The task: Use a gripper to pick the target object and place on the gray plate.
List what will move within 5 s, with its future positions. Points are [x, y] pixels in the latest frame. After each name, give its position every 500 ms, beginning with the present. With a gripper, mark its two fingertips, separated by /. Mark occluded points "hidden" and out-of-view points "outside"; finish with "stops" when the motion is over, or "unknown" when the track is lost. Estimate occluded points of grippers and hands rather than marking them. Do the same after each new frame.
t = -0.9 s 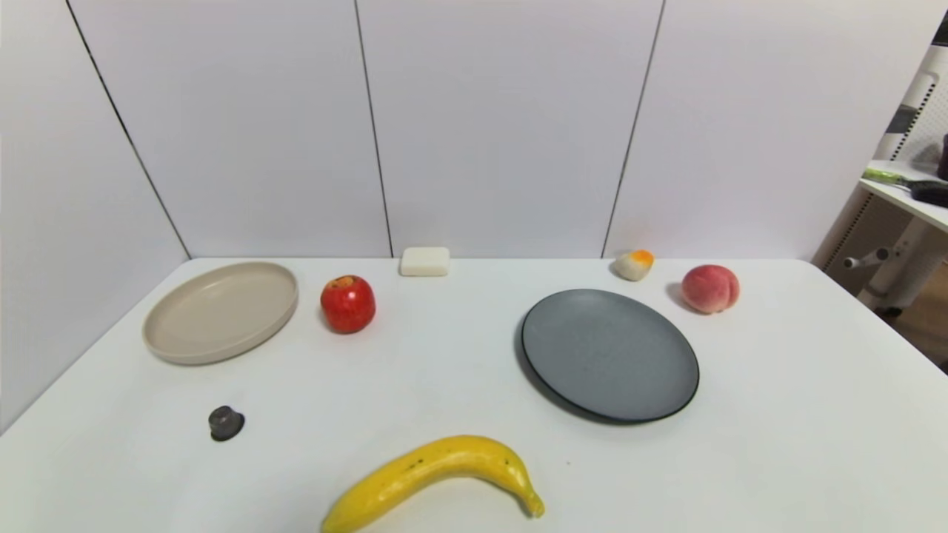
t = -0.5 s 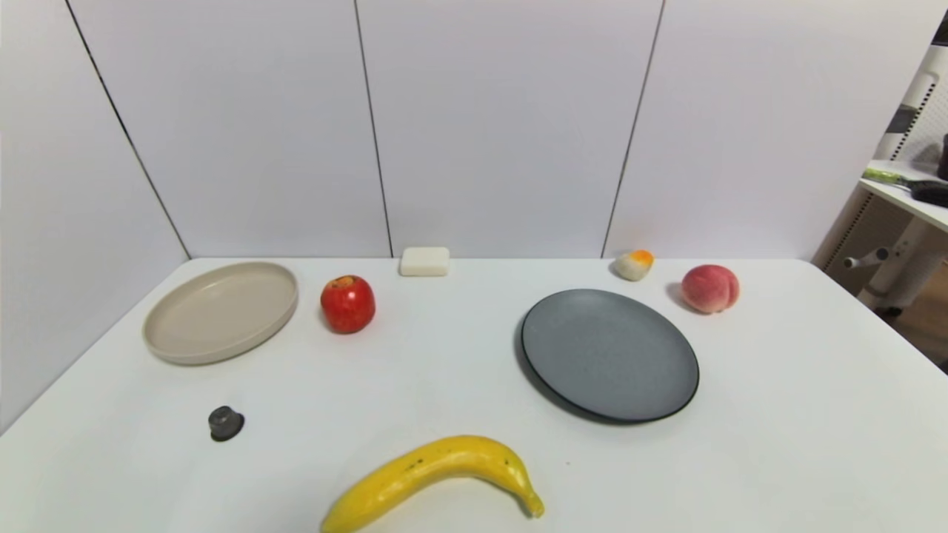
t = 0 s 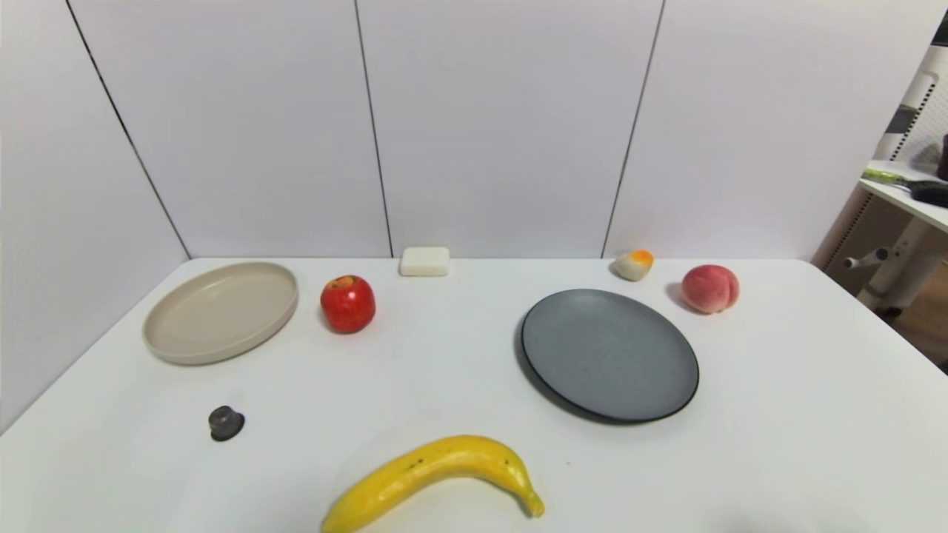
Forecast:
yellow banana: [430, 471] [430, 471] [430, 471] [430, 471] [430, 471] [430, 471] [430, 471] [430, 471] [430, 472] [434, 456] [518, 351]
black gripper: outside [755, 333]/[818, 295] [551, 367]/[599, 305] [468, 428]/[505, 342] [407, 493]/[432, 382] [414, 505]/[437, 396] [420, 518]/[441, 410] [425, 527]/[443, 417] [431, 495]/[440, 435] [438, 464]/[445, 421] [518, 358]/[526, 325]

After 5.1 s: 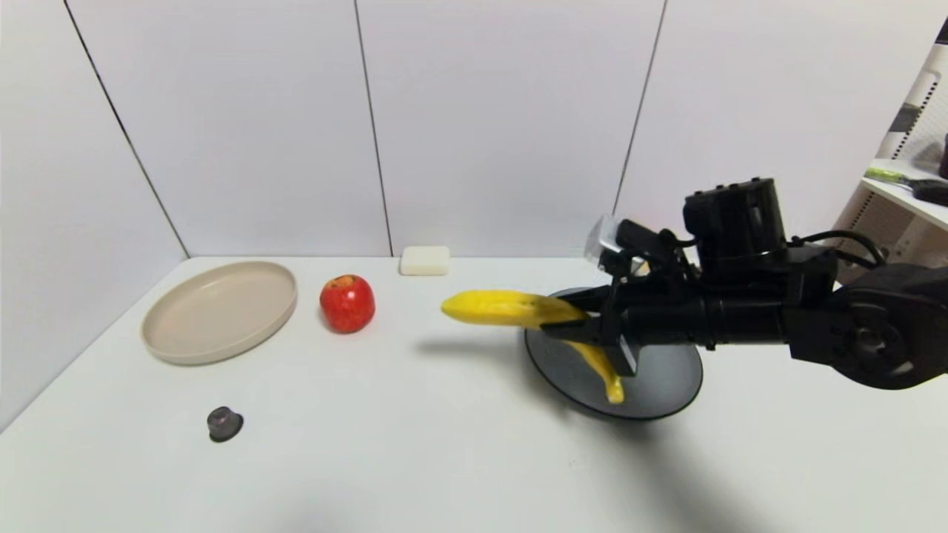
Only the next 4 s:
yellow banana: [542, 321] [573, 326] [604, 330] [617, 332] stops
black gripper: [541, 329]/[550, 298] [566, 334]/[577, 301] [591, 340]/[605, 304] [664, 335]/[692, 296] [767, 324]/[819, 280] [892, 397]/[927, 340] outside outside outside

